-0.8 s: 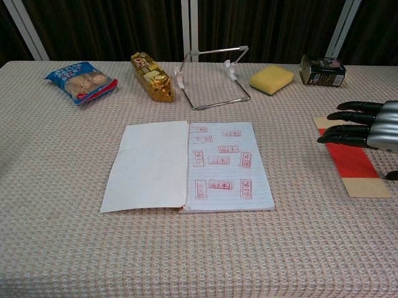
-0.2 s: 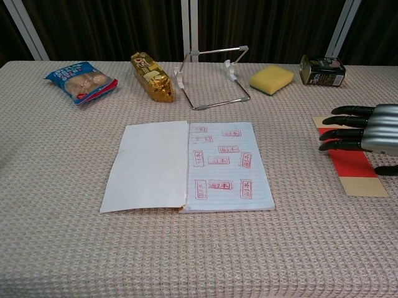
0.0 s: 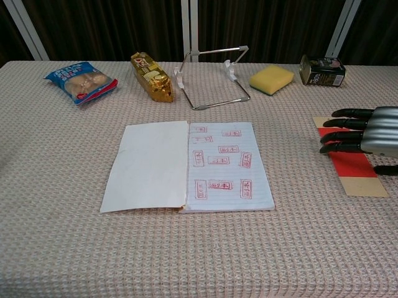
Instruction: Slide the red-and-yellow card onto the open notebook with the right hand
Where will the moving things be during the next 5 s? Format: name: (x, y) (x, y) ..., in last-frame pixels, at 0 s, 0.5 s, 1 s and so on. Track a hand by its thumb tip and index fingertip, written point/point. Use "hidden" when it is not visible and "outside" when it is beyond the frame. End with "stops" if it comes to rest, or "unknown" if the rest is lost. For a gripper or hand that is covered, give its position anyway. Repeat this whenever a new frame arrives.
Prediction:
red-and-yellow card: (349, 156) (349, 155) (333, 137) (257, 148) (221, 160) (214, 167) (208, 167) (205, 165) stops
five-fingered robot hand: (374, 169)/(320, 151) (372, 168)/(324, 153) (354, 148)/(308, 131) (278, 157)/(233, 141) (242, 168)/(197, 153) (233, 174)/(182, 156) (228, 174)/(172, 152) (224, 173)/(169, 150) (235, 163)/(184, 135) (223, 153)/(180, 136) (216, 155)/(175, 141)

